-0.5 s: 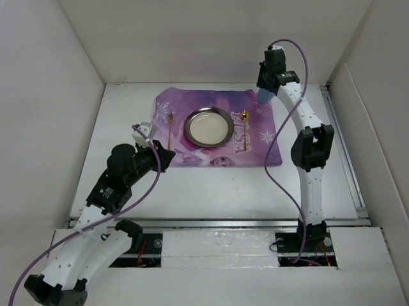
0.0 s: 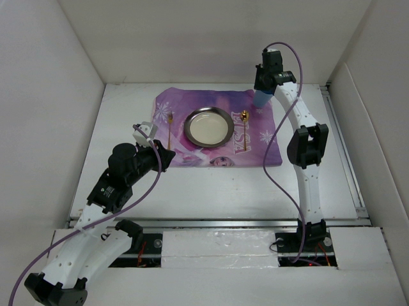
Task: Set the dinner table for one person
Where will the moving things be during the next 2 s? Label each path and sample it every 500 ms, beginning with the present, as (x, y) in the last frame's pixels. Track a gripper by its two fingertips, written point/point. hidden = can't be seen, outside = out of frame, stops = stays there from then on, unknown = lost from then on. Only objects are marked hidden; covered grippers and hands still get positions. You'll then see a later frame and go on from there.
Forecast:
robot's left gripper: (172, 151)/(175, 152) (172, 151)/(175, 152) (172, 151)/(175, 152) (169, 150)/(175, 151) (160, 147)/(171, 149)
robot's right gripper: (258, 87)/(258, 87) (253, 92)/(253, 92) (254, 92)/(257, 92) (251, 90)/(264, 91) (263, 69)/(284, 73)

